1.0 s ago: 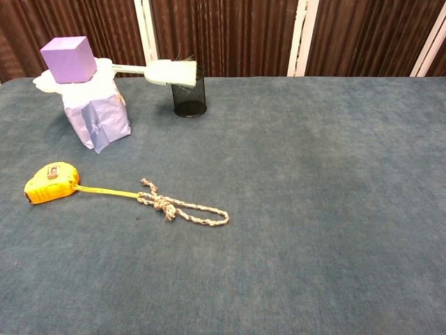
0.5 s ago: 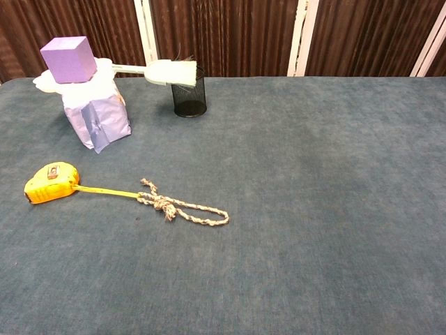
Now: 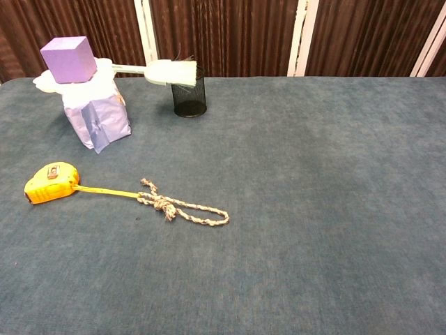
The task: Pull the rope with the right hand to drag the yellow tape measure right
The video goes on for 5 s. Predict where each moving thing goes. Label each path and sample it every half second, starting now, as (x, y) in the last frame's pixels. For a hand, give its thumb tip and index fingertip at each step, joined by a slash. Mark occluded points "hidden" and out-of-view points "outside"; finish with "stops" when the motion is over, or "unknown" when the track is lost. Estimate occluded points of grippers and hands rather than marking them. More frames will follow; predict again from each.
yellow tape measure: (53, 183) (53, 183) (53, 183) (53, 183) (53, 183) (53, 183) (53, 183) (53, 183) (71, 187) (144, 193) (248, 197)
knotted beige rope: (178, 207) (178, 207) (178, 207) (178, 207) (178, 207) (178, 207) (178, 207) (180, 209) (203, 207) (284, 192) (384, 183)
right robot hand: outside (397, 191)/(341, 118) (294, 201)/(251, 144) (243, 219)/(211, 180) (227, 221)/(209, 202) (227, 231)/(212, 214) (228, 232)/(220, 219) (229, 229)/(229, 223) (255, 225)/(258, 218) (336, 197)/(341, 194) (422, 183)/(428, 179)

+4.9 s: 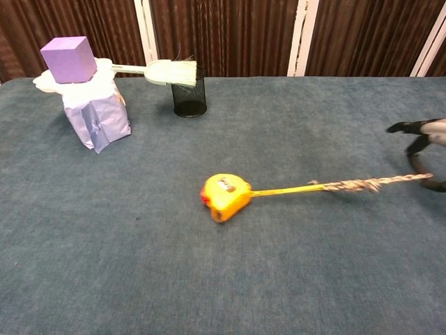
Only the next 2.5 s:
yellow tape measure: (226, 197) (336, 198) (363, 199) stops
knotted beige rope: (369, 183) (441, 183) stops

